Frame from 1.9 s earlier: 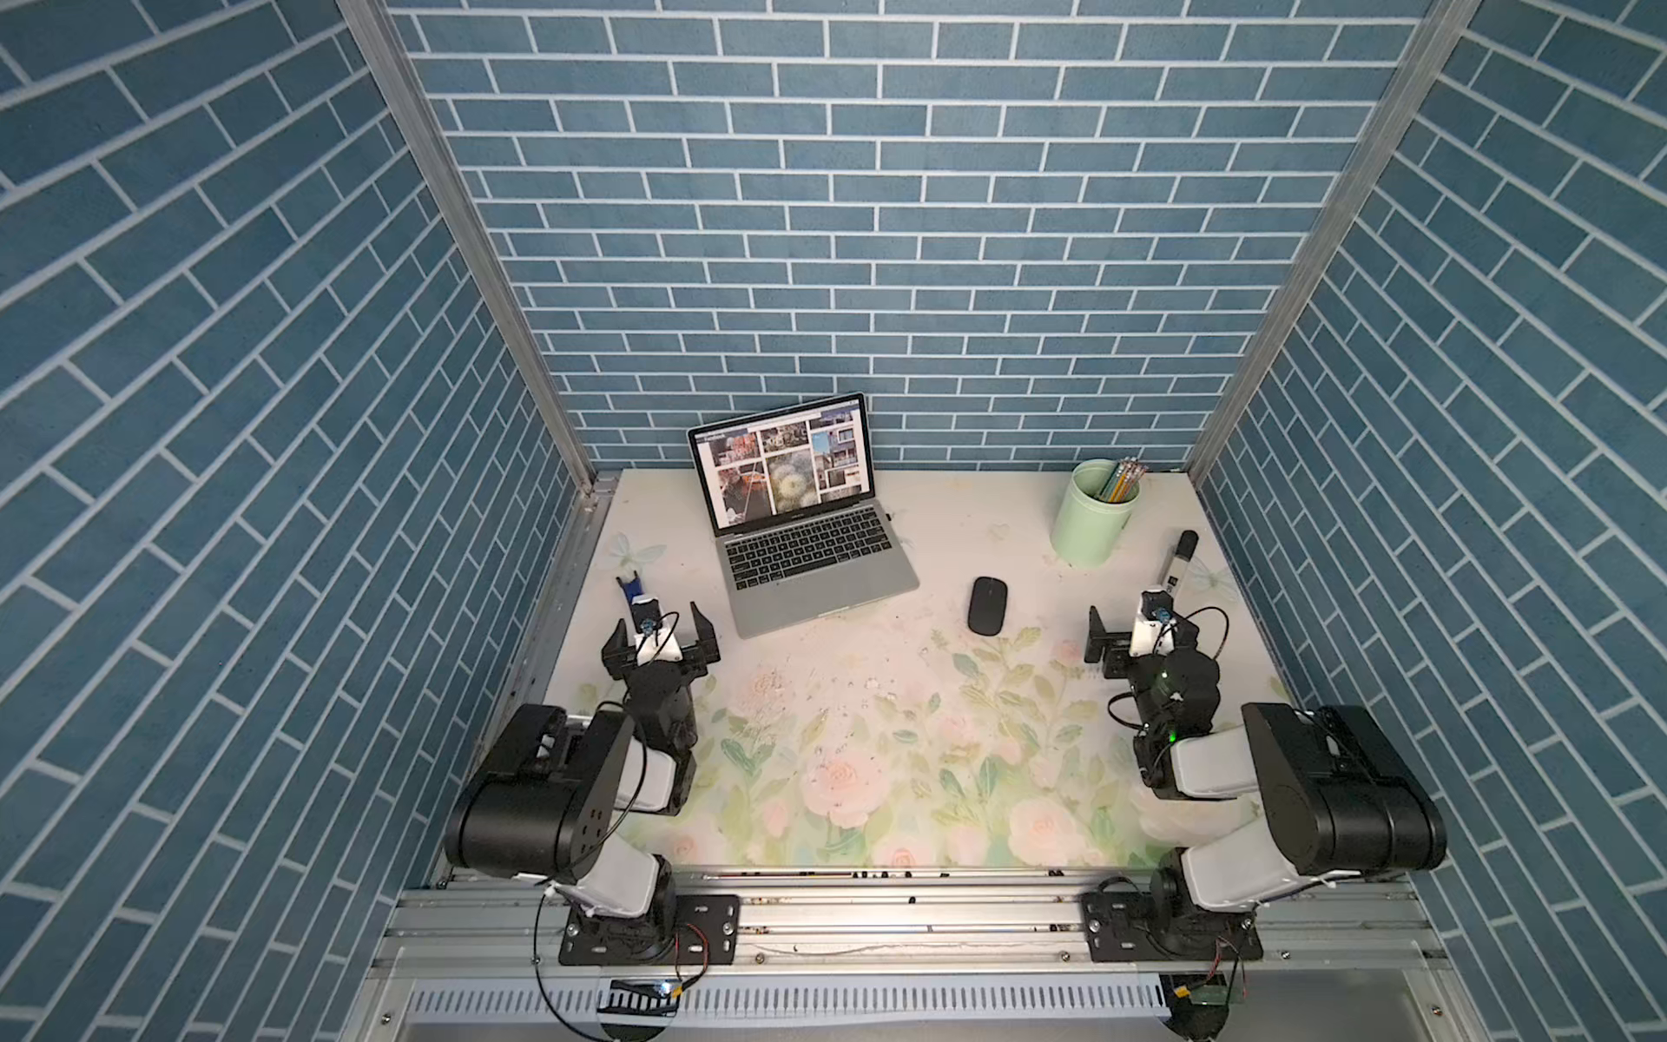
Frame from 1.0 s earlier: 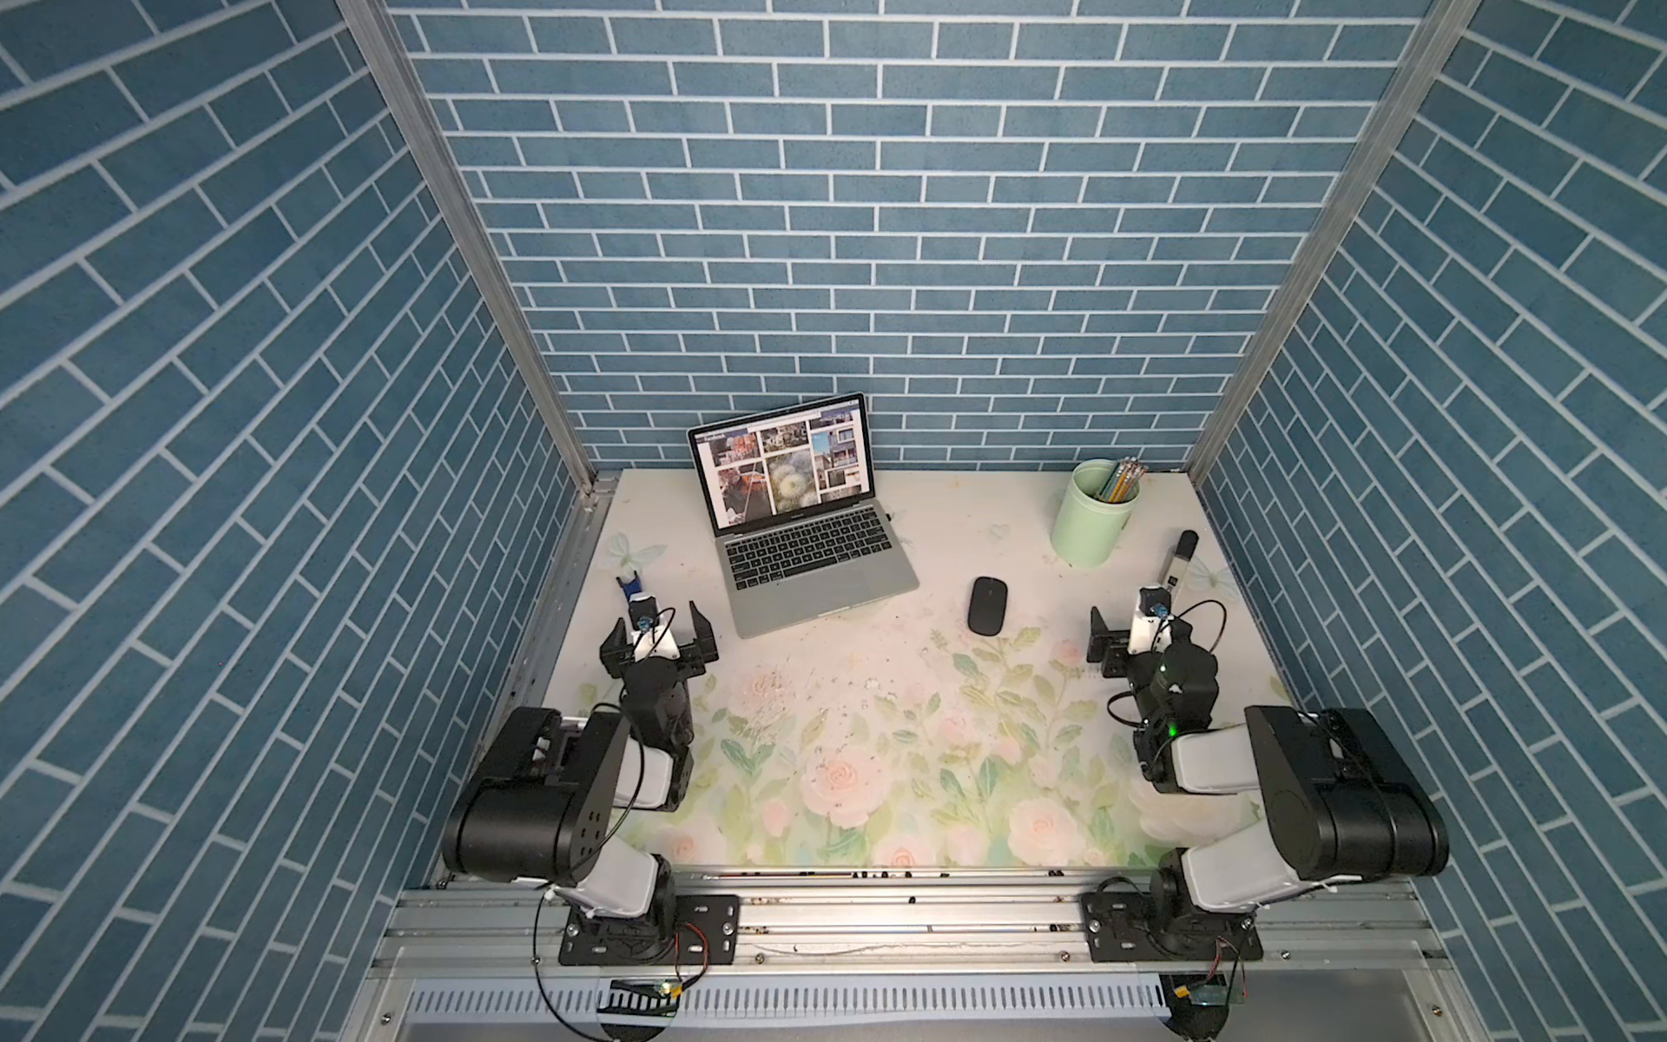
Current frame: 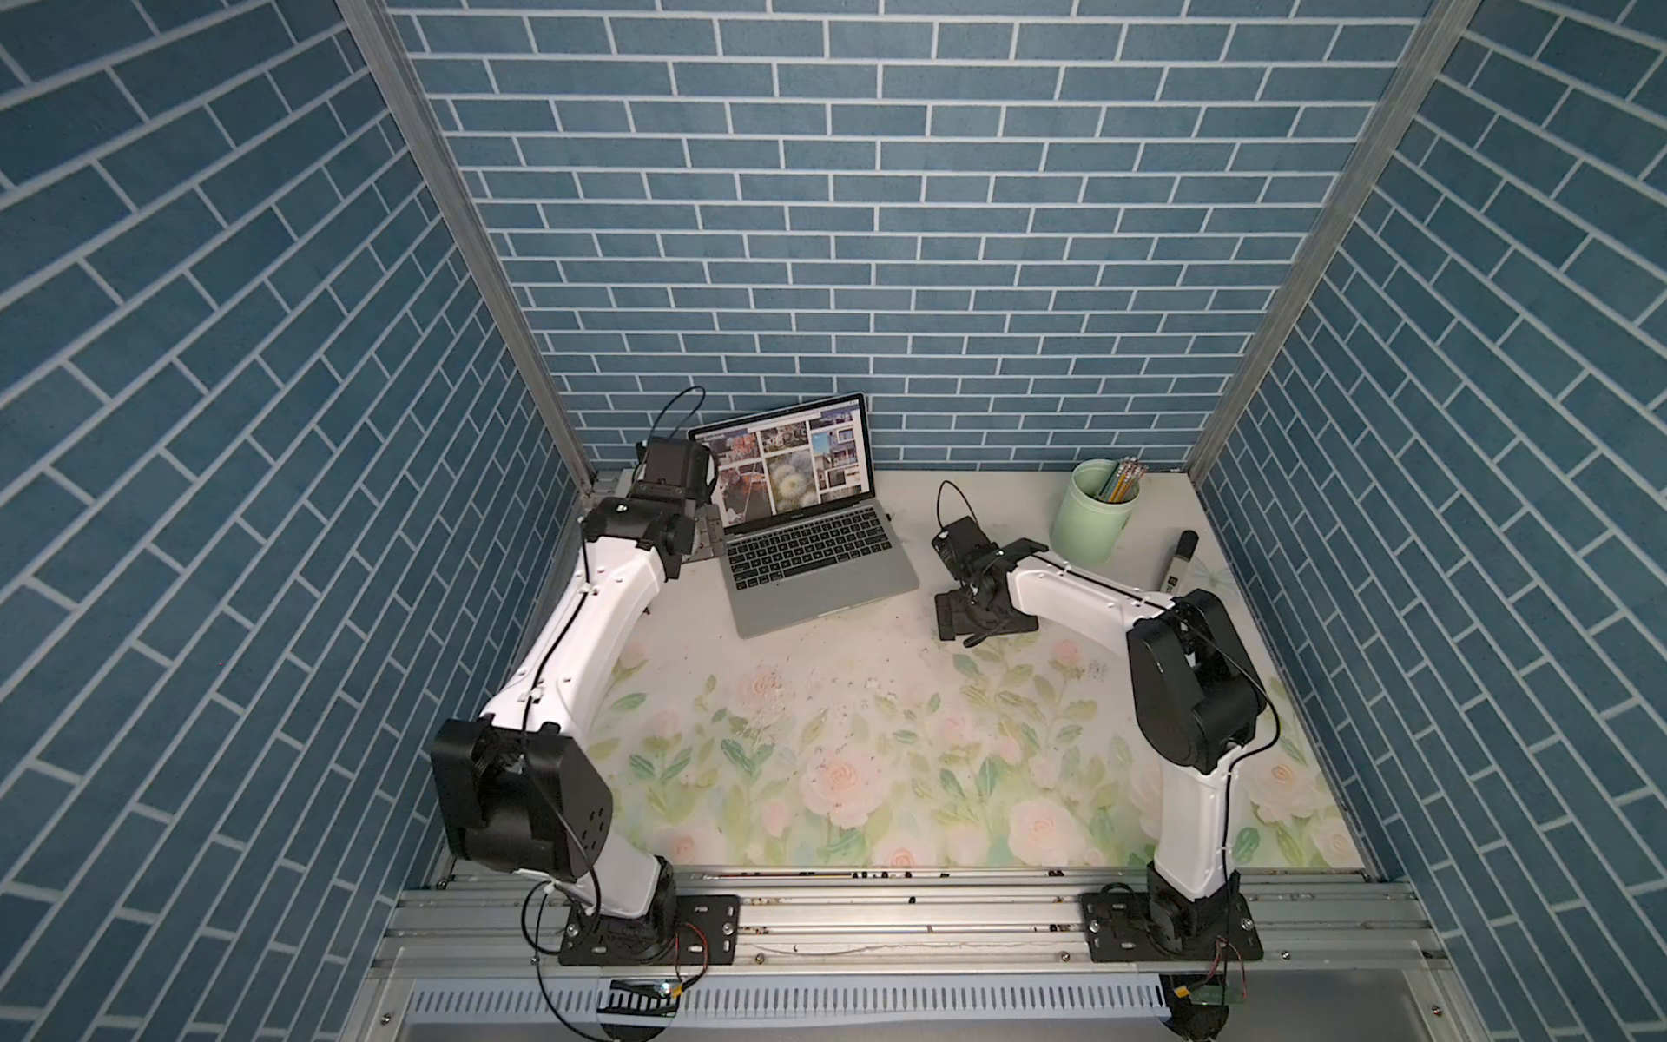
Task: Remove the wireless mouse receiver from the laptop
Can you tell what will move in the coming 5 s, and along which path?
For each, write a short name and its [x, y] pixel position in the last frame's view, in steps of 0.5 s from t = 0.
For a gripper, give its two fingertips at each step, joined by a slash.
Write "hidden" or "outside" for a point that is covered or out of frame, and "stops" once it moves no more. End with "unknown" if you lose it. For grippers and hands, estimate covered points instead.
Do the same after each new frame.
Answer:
black wireless mouse: [987, 604] [987, 604] [987, 604] [987, 604] [987, 604] [989, 607] [973, 576] [942, 576] [925, 557] stops
robot's left gripper: [627, 545]/[699, 534] [636, 561]/[705, 555] [648, 567]/[714, 564] [652, 571]/[717, 570] [654, 572]/[719, 570] [670, 574]/[735, 572] [767, 537]/[825, 523] [876, 542]/[924, 522] [901, 564]/[943, 542] [912, 562]/[938, 548] [918, 551]/[940, 541]
robot's right gripper: [955, 625]/[1013, 618] [948, 606]/[1006, 609] [965, 620]/[1021, 629] [963, 619]/[1009, 628] [966, 619]/[1002, 625] [968, 618]/[1002, 622] [966, 608]/[1001, 599] [933, 615]/[963, 598] [919, 597]/[949, 580] stops

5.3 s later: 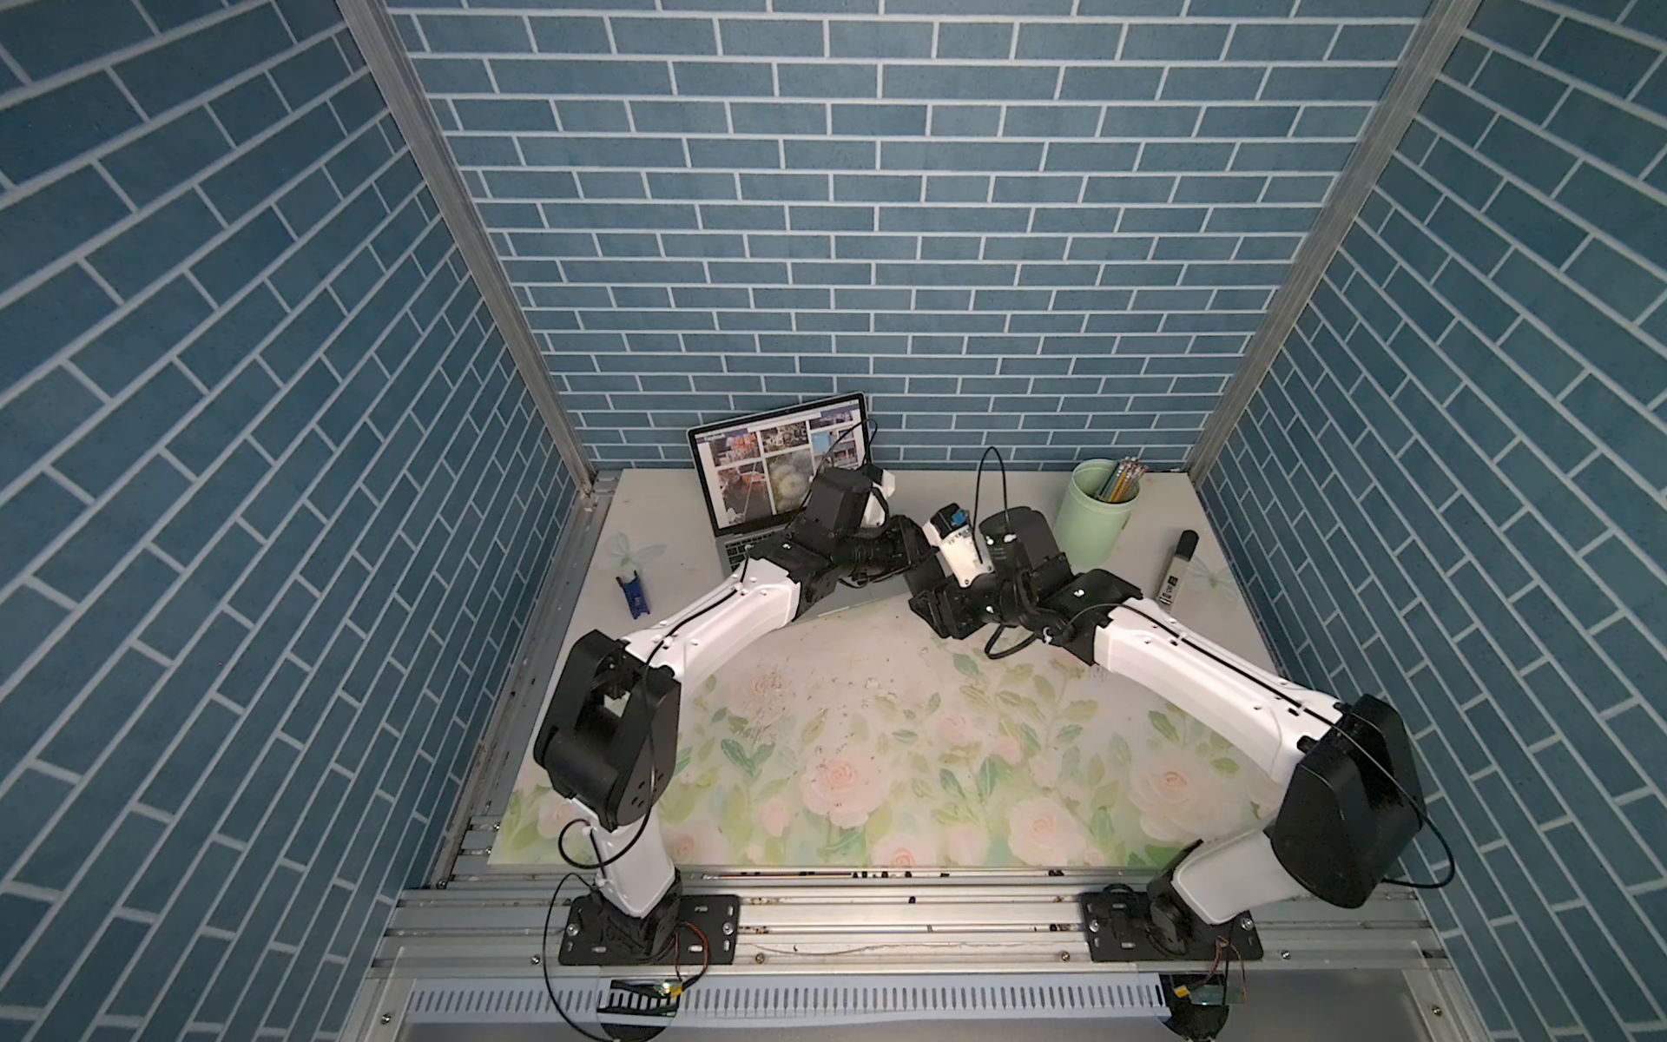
black wireless mouse: [917, 555] [915, 559] [910, 575] [903, 580] [896, 580] [893, 578] [893, 581] [888, 602] [905, 624] [929, 670] [912, 754]
robot's left gripper: [925, 550]/[939, 545] [919, 558]/[932, 552] [915, 565]/[929, 557] [906, 574]/[920, 565] [906, 590]/[920, 579] [904, 590]/[917, 579] [902, 593]/[916, 581] [876, 601]/[929, 569] [795, 522]/[862, 510] [713, 527]/[787, 515] [710, 531]/[785, 520]
robot's right gripper: [912, 604]/[941, 586] [906, 605]/[953, 577] [866, 658]/[918, 610] [882, 636]/[932, 596] [884, 624]/[921, 592] [897, 609]/[917, 591] [903, 604]/[916, 592] [895, 610]/[907, 597] [904, 657]/[915, 644] [915, 714]/[922, 709] [917, 782]/[925, 780]

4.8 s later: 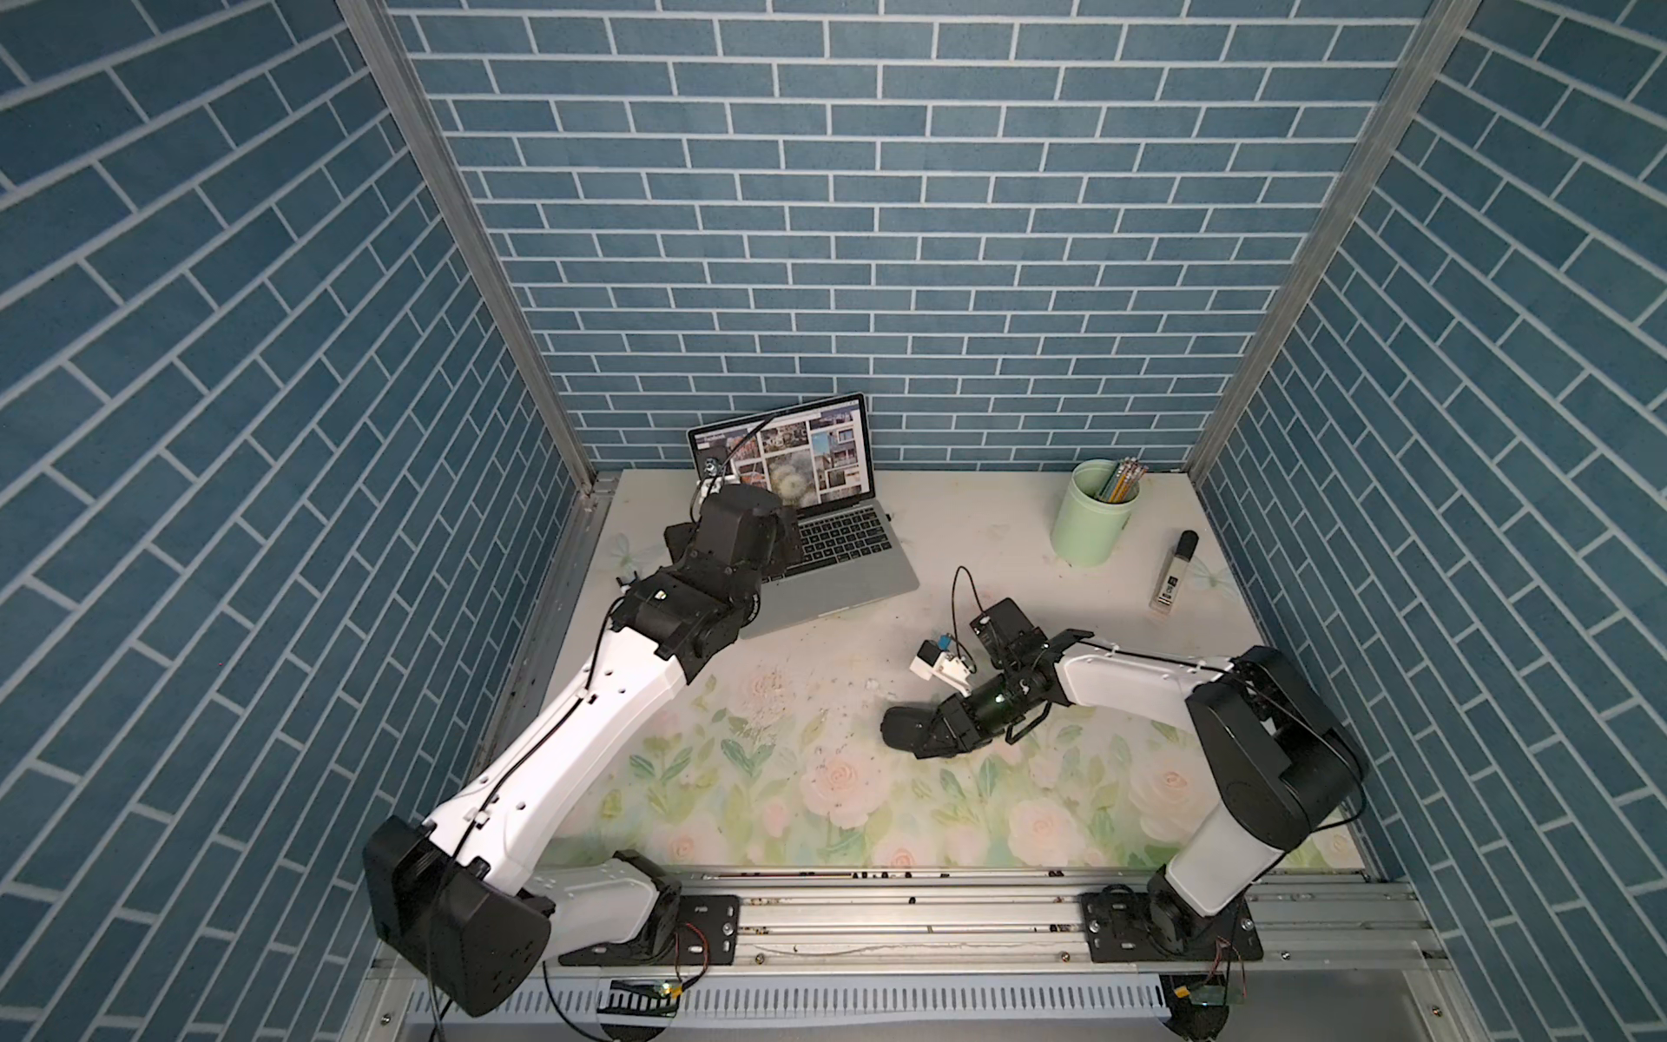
black wireless mouse: [917, 729] [906, 767] stops
robot's left gripper: [702, 526]/[779, 513] [719, 539]/[792, 528] [726, 545]/[798, 535] [718, 554]/[790, 543] [670, 605]/[723, 571] [705, 615]/[747, 586] [702, 611]/[744, 587] [712, 617]/[753, 594] [719, 623]/[760, 602] [738, 616]/[777, 597] [741, 616]/[782, 600]
robot's right gripper: [917, 755]/[924, 752] [911, 796]/[919, 795] [894, 789]/[921, 790] [932, 711]/[977, 706] [915, 549]/[960, 539] [898, 556]/[933, 550] [892, 567]/[925, 562] [876, 573]/[906, 567] [880, 572]/[906, 567] [884, 573]/[906, 567] [892, 585]/[913, 578]

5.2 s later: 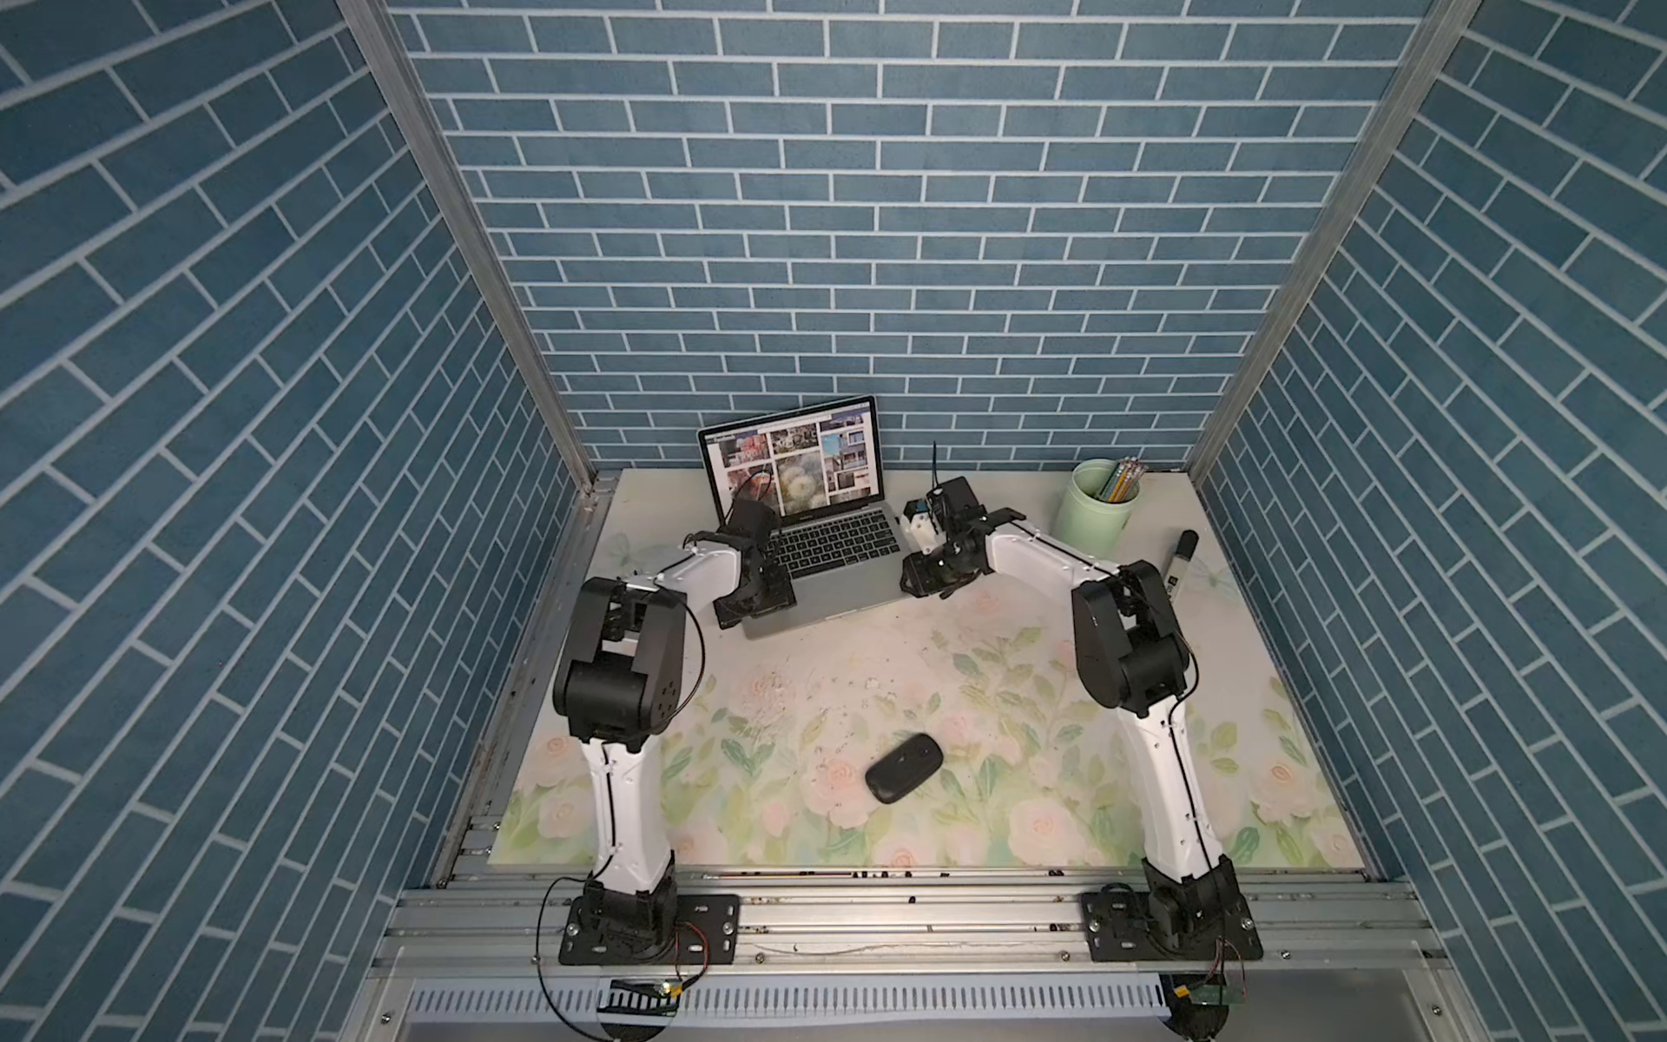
silver laptop: [810, 518] [813, 518] [839, 525] [854, 526] stops
small black USB receiver: [896, 518] [899, 518] [924, 525] [938, 518] hidden hidden [938, 518] [938, 518] [945, 531] hidden hidden
robot's left gripper: [747, 618]/[789, 604] [749, 618]/[791, 605] [763, 624]/[806, 612] [809, 638]/[856, 629] [786, 621]/[843, 611] [734, 589]/[781, 567] [705, 591]/[745, 564] [725, 565]/[758, 538] [734, 555]/[766, 527] [776, 547]/[811, 525] [773, 564]/[810, 542]
robot's right gripper: [899, 589]/[920, 583] [901, 591]/[921, 584] [917, 624]/[939, 616] [893, 662]/[914, 652] [919, 539]/[948, 531] [929, 523]/[954, 518] [943, 562]/[965, 559] [944, 564]/[965, 561] [949, 588]/[970, 585] [934, 610]/[956, 606] [932, 609]/[953, 605]

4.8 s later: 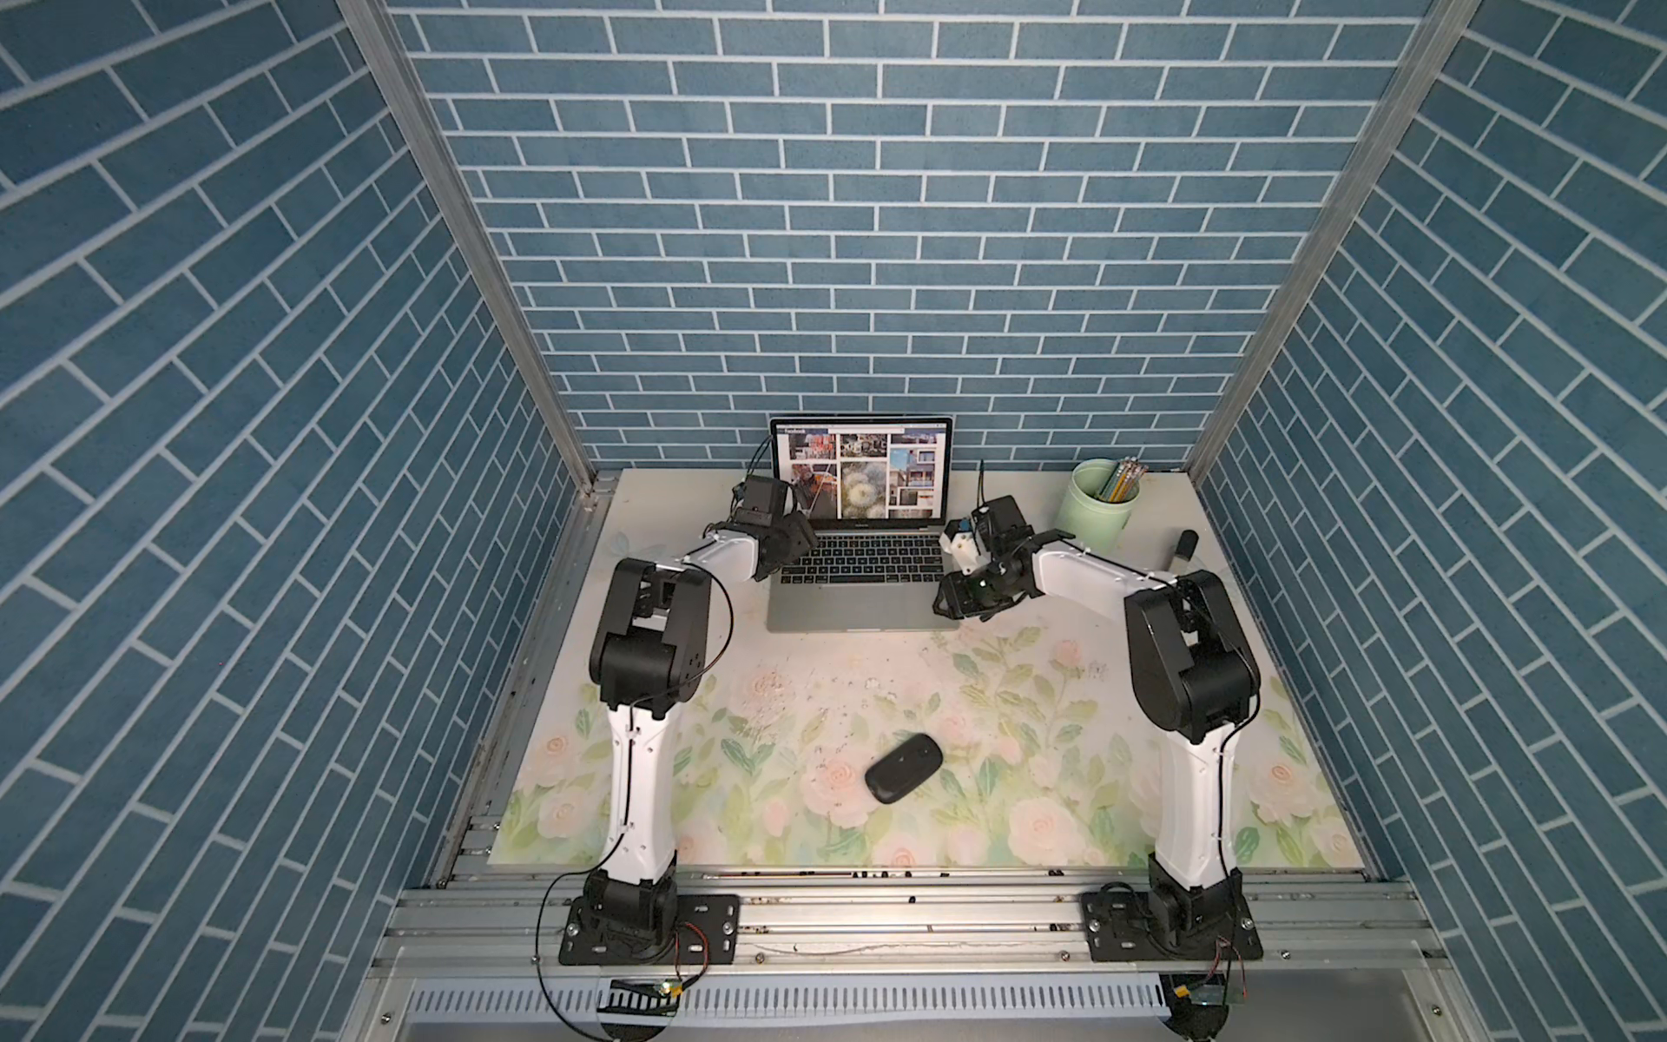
silver laptop: [862, 524] [862, 524] [862, 524] [863, 525] [866, 529] [872, 537] [880, 554] stops
small black USB receiver: hidden hidden [948, 544] [949, 545] [952, 550] [961, 557] [973, 571] hidden hidden hidden [977, 581]
robot's left gripper: [774, 559]/[810, 536] [758, 582]/[800, 560] [767, 589]/[807, 569] [773, 586]/[812, 567] [779, 592]/[819, 575] [788, 606]/[831, 592] [794, 621]/[839, 610] [796, 635]/[843, 625] [793, 609]/[851, 601] [803, 612]/[861, 605] [762, 587]/[821, 576]
robot's right gripper: [933, 610]/[954, 606] [936, 591]/[959, 587] [941, 564]/[961, 561] [936, 587]/[951, 586] [940, 598]/[956, 597] [950, 606]/[966, 604] [959, 625]/[975, 624] [963, 636]/[981, 635] [950, 628]/[981, 624] [941, 618]/[972, 614] [989, 541]/[1012, 539]

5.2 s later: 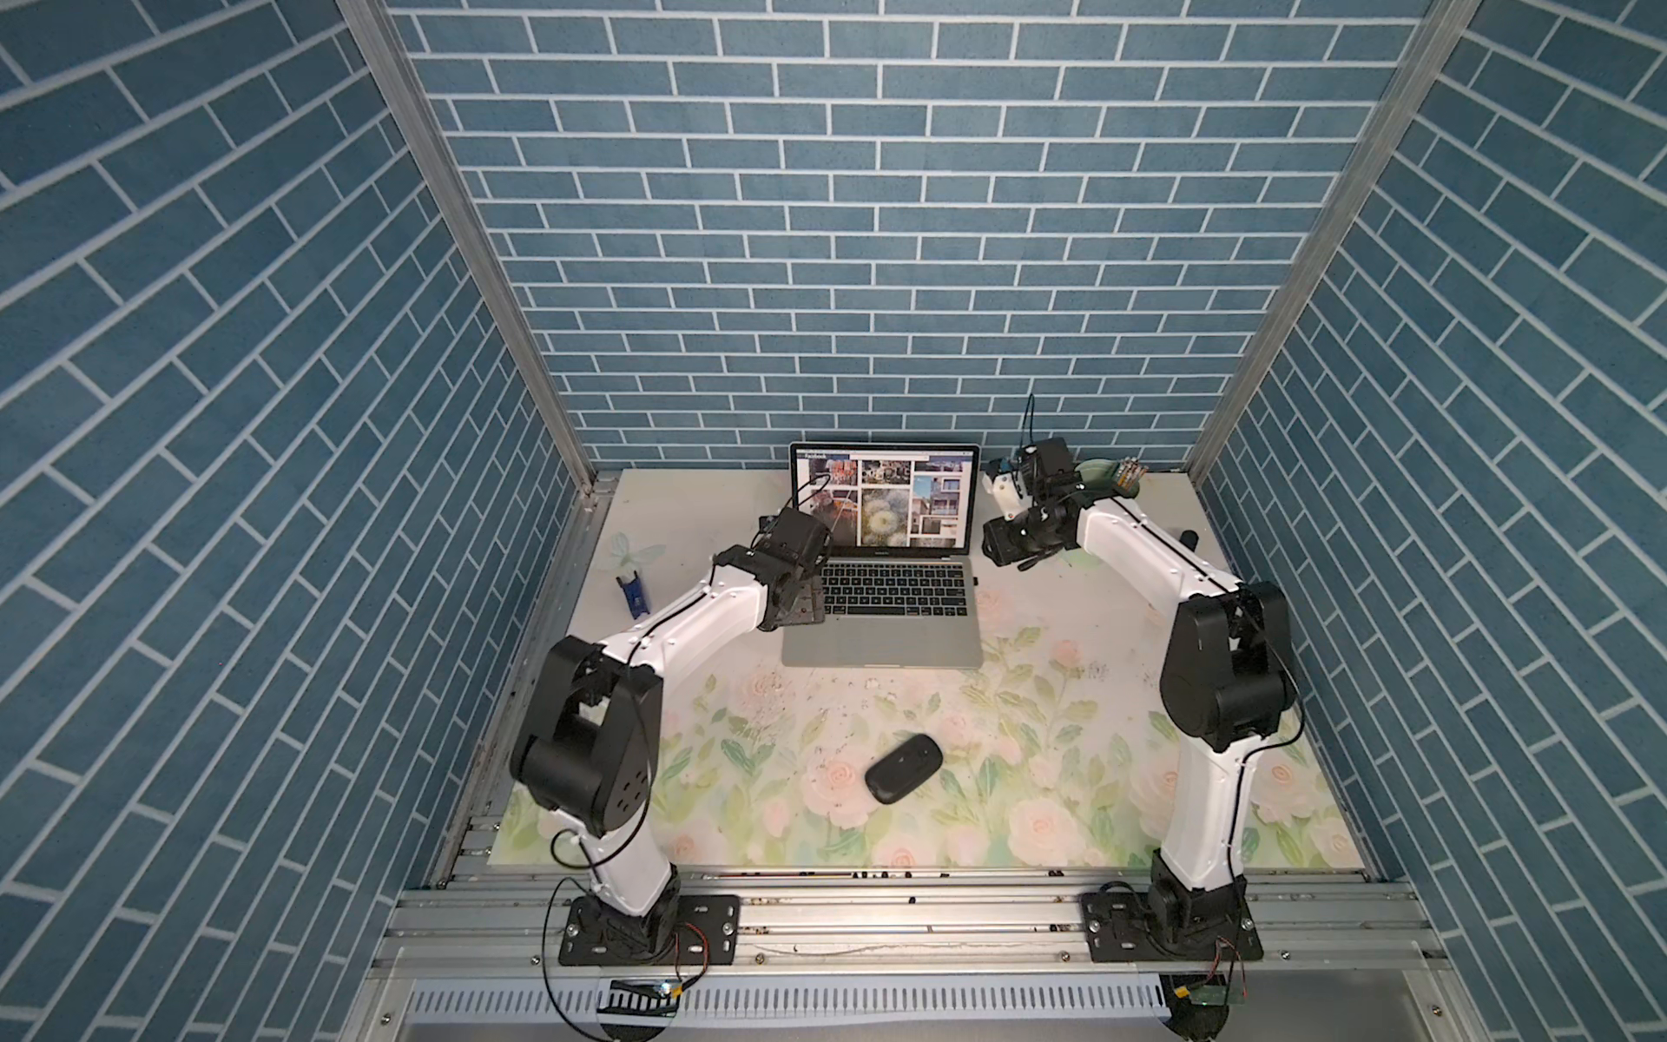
robot's left gripper: [745, 608]/[803, 604] [735, 630]/[797, 627] [748, 651]/[806, 642] stops
robot's right gripper: [986, 548]/[1010, 541] [1011, 563]/[1017, 534] [994, 606]/[992, 580] [990, 611]/[987, 586] [984, 597]/[981, 573] stops

